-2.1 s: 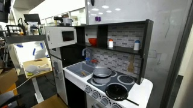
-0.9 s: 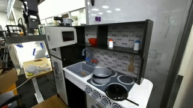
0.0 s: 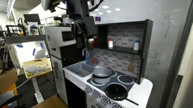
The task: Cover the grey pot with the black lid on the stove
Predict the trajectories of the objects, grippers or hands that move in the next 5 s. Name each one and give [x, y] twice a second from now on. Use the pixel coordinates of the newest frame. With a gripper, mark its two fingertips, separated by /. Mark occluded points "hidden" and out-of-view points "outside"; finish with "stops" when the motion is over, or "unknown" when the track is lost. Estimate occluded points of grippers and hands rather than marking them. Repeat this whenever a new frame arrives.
black robot gripper: [79, 48]/[90, 49] [82, 49]/[93, 50] [84, 50]/[95, 52] [91, 54]/[102, 59] [101, 63]/[112, 69] [107, 68]/[120, 76] [106, 70]/[119, 79] [109, 77]/[123, 86] [110, 82]/[125, 91] [111, 84]/[125, 93] [112, 86]/[125, 95]

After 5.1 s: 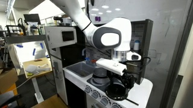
black lid: [117, 92] [117, 91] [117, 91] [114, 88] [111, 86] [98, 77] [93, 72] [96, 71] [99, 70] [101, 69] [102, 69]
black robot gripper: [112, 86]/[125, 96] [115, 88]/[119, 91] [116, 87]/[119, 90] [113, 84]/[117, 86] [110, 81]/[114, 83] [96, 73]/[100, 73] [91, 68]/[95, 69] [94, 67]/[98, 68] [97, 67]/[100, 67] [99, 66]/[103, 66] [100, 66]/[103, 66]

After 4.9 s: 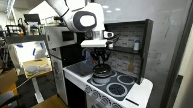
black robot gripper: [100, 66]/[103, 66] [100, 67]/[103, 67] [100, 67]/[104, 67] [100, 68]/[104, 68] [101, 69]/[104, 69] [101, 69]/[105, 69] [99, 69]/[107, 69] [98, 69]/[109, 70] [94, 69]/[108, 70] [89, 70]/[105, 72] [84, 71]/[101, 73]

